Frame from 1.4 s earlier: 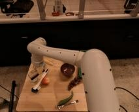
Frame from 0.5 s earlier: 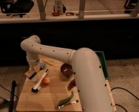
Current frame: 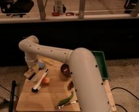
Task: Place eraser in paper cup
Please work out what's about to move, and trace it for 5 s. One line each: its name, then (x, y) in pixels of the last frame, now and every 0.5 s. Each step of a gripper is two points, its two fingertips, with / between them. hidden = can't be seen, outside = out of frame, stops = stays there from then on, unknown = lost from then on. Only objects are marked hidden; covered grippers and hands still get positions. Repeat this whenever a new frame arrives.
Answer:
robot's right gripper: (31, 71)/(31, 71) (30, 72)/(30, 72) (32, 75)/(26, 71) (35, 76)/(24, 69) (36, 76)/(25, 69) (37, 76)/(25, 68) (36, 76)/(25, 68) stops

